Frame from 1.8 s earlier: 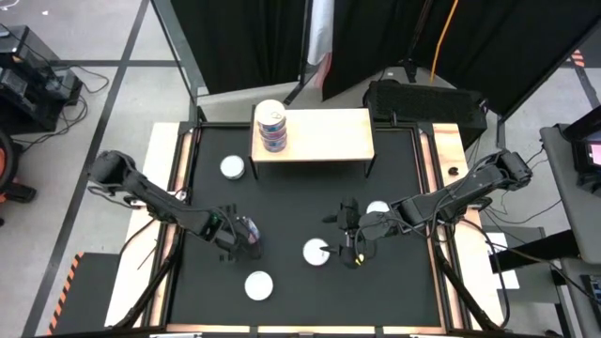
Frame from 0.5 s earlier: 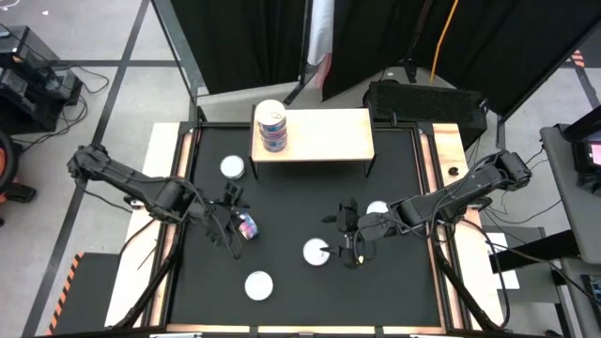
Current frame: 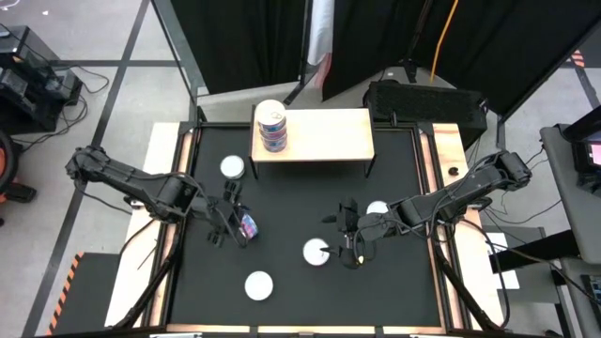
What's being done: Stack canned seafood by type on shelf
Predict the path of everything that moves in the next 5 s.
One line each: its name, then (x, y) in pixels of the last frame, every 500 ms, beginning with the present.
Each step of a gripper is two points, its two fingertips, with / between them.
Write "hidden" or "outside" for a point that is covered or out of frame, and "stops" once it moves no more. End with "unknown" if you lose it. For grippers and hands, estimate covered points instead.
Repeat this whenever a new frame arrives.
blue and pink seafood can: (247, 227) (247, 227) (248, 227) (248, 227) (248, 227) (252, 232) (237, 240) (235, 240) (237, 238) stops
left gripper: (250, 208)/(237, 231) (247, 211)/(232, 233) (253, 217)/(238, 234) (253, 219)/(239, 232) (253, 221)/(240, 232) (259, 222)/(246, 234) (244, 227)/(232, 240) (241, 226)/(230, 239) (242, 224)/(233, 237) (243, 223)/(235, 236) (245, 213)/(239, 229)
right gripper: (319, 249)/(321, 221) (319, 249)/(321, 221) (319, 249)/(321, 221) (319, 249)/(320, 221) (315, 251)/(313, 221) (302, 263)/(304, 239) (255, 260)/(262, 242) (242, 255)/(250, 240) (240, 249)/(248, 237) (241, 246)/(248, 236) (243, 243)/(249, 234)

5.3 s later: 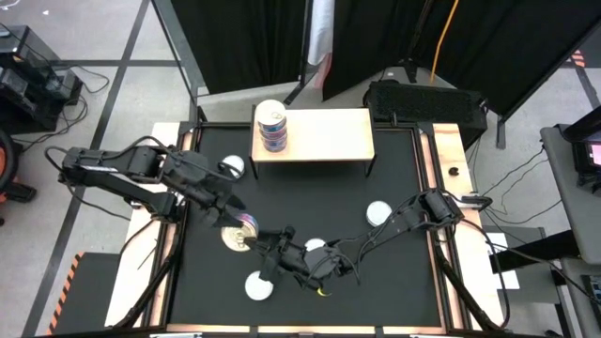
blue and pink seafood can: (239, 232) (252, 214) (277, 150) (284, 98) (284, 68) (272, 74) (272, 96) (270, 106) stops
left gripper: (246, 207)/(242, 225) (210, 162)/(205, 185) (233, 173)/(233, 198) (247, 183)/(250, 207) stops
right gripper: (243, 241)/(249, 233) (255, 224)/(261, 220) (280, 159)/(283, 163) (287, 106)/(287, 115) (288, 72)/(285, 87) (276, 75)/(278, 91) (274, 94)/(278, 109) (272, 103)/(277, 118) (272, 104)/(278, 120) (271, 103)/(278, 123) (273, 98)/(279, 121)

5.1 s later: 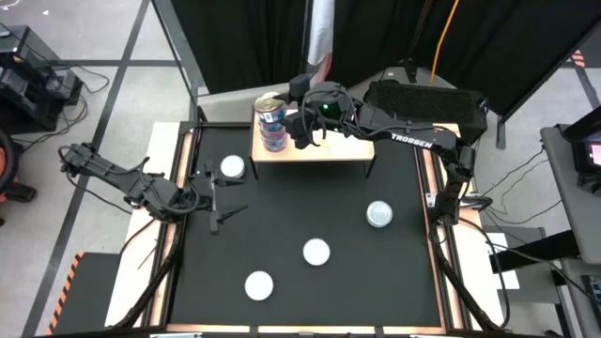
right gripper: (273, 97)/(279, 120) (272, 94)/(273, 119) (273, 99)/(279, 122) (275, 99)/(279, 122) (276, 94)/(280, 118) (275, 96)/(280, 119) (275, 96)/(280, 118) (274, 100)/(279, 121) (276, 103)/(280, 126) (292, 109)/(289, 132) (324, 190)/(324, 207)

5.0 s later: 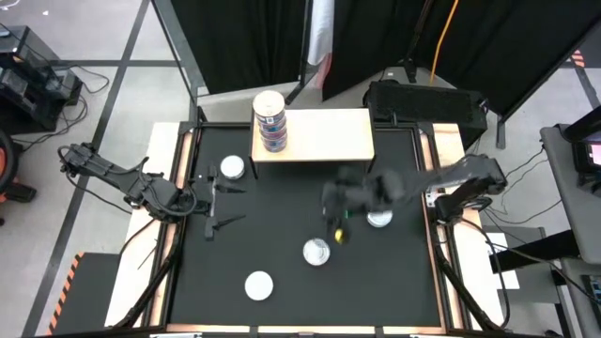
left gripper: (246, 191)/(246, 215) (245, 202)/(244, 224) (245, 203)/(242, 223) (246, 198)/(239, 216) (241, 181)/(237, 199) (237, 167)/(235, 187) (236, 163)/(233, 184) (236, 164)/(233, 185) (236, 164)/(232, 186) (236, 170)/(231, 190) (233, 161)/(232, 181)
right gripper: (324, 190)/(324, 207) (323, 243)/(327, 230) (325, 259)/(331, 235) (330, 251)/(334, 228) (331, 249)/(334, 226) (331, 252)/(335, 229) (332, 254)/(336, 231) stops

